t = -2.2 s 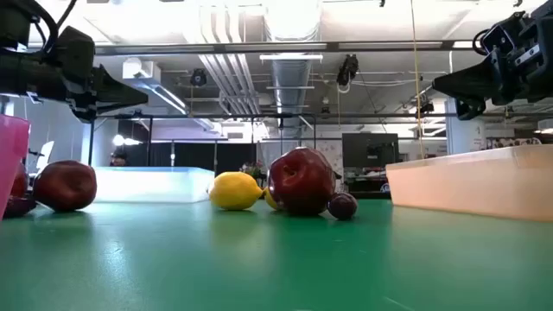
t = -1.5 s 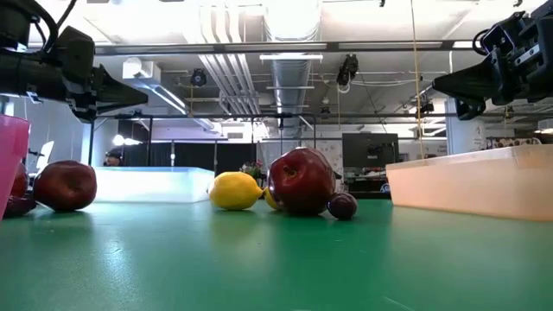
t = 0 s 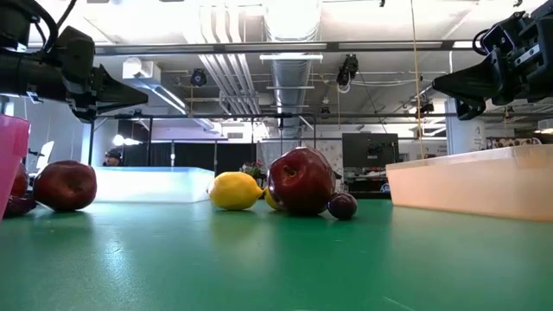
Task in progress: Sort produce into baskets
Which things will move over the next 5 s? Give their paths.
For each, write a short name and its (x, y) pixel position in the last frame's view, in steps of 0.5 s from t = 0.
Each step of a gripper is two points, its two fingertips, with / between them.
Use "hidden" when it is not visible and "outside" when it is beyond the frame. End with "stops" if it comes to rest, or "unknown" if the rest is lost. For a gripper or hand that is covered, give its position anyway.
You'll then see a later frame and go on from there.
small dark plum: (342, 206) (342, 206) (342, 206) (342, 206) (342, 206) (342, 206) (380, 206) (398, 206) (396, 206) (394, 206) (398, 165)
robot's right gripper: (435, 98)/(435, 98) (434, 97)/(434, 97) (430, 33)/(430, 33) (397, 71)/(397, 71) (368, 137)/(364, 143) (350, 188)/(338, 188) (349, 225)/(337, 219) (388, 180)/(372, 182) (408, 205)/(374, 197) (403, 222)/(379, 214) (380, 184)/(369, 182)

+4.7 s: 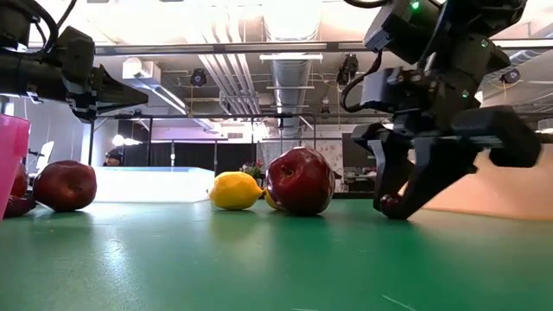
small dark plum: (393, 206) (401, 138) hidden hidden hidden hidden hidden hidden hidden hidden hidden
robot's right gripper: (391, 214)/(375, 209) (419, 144)/(409, 144) (468, 166)/(467, 164) (463, 197)/(470, 195) (536, 71)/(549, 87) outside outside outside outside (519, 155)/(531, 150) (535, 178)/(546, 170)

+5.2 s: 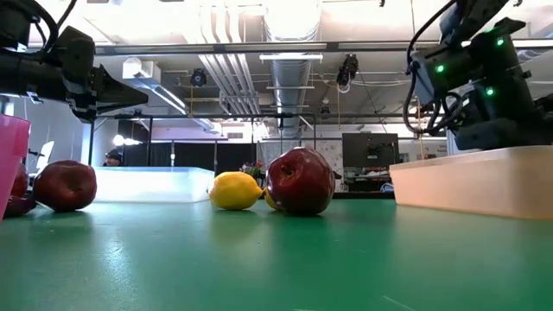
small purple eggplant: hidden hidden hidden hidden hidden (391, 195) (390, 194) (389, 193) (389, 193) (402, 174) (432, 123)
robot's right gripper: (527, 182)/(542, 171) (434, 126)/(450, 122) (406, 178)/(418, 174) (405, 192)/(422, 188) (397, 193)/(413, 192) (382, 190)/(399, 191) (386, 186)/(380, 184) (390, 189)/(378, 187) (391, 199)/(380, 196) (382, 183)/(380, 182) (431, 116)/(433, 117)

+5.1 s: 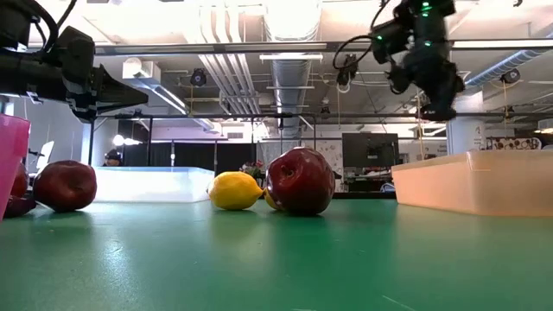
slim reddish-purple vegetable: hidden hidden hidden hidden hidden hidden (401, 132) (457, 125) (477, 128) (472, 139) (453, 152)
robot's right gripper: (444, 122)/(445, 123) (480, 193)/(480, 193) (454, 147)/(455, 151) (399, 161)/(401, 156) (411, 196)/(414, 189) (415, 196)/(415, 193) (398, 146)/(401, 146) (447, 113)/(449, 114) (475, 131)/(475, 131) (467, 133)/(466, 132) (436, 171)/(436, 170)

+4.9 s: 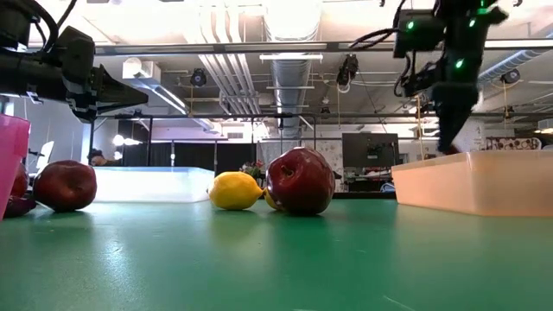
robot's left gripper: (148, 99)/(148, 99) (148, 99)/(148, 99) (148, 99)/(148, 99) (148, 99)/(148, 99) (143, 46)/(143, 46) (153, 28)/(153, 28) outside outside (136, 102)/(136, 100) (40, 145)/(47, 140) outside
robot's right gripper: (438, 153)/(439, 152) (430, 185)/(430, 181) (367, 118)/(367, 119) (320, 102)/(314, 105) (314, 73)/(308, 82) (283, 38)/(282, 47) (268, 78)/(270, 79) (280, 97)/(279, 96) (285, 102)/(284, 101) (285, 100)/(284, 99) (289, 103)/(286, 104)

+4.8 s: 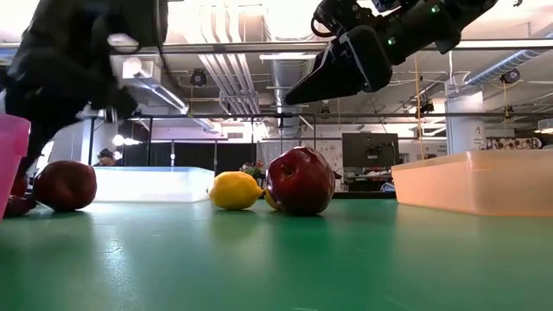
small purple eggplant: (12, 206) (6, 206) (54, 205) (60, 204) (94, 204) (180, 192) (301, 194) (346, 212) (350, 213) (348, 213) (362, 211)
red apple: (65, 186) (65, 186) (65, 186) (65, 186) (77, 186) (115, 184) (170, 185) (182, 185) stops
red apple: (301, 181) (301, 181) (301, 181) (301, 181) (301, 181) (301, 181) (304, 181) (317, 181) stops
robot's left gripper: outside/(2, 183) outside (90, 195)/(97, 195) (60, 180)/(68, 182) (61, 211)/(73, 212) (181, 213)/(182, 212) (320, 189)/(321, 189) (333, 201)/(341, 195) (270, 109)/(272, 96) (256, 116)/(265, 111) (289, 71)/(293, 70)
robot's right gripper: (286, 101)/(284, 100) (290, 101)/(286, 102) (291, 101)/(287, 103) (296, 109)/(292, 111) (296, 110)/(292, 112) (312, 102)/(304, 105) (382, 58)/(361, 74) (410, 156)/(390, 158) (382, 193)/(369, 189) (408, 177)/(385, 181) (399, 185)/(380, 188)

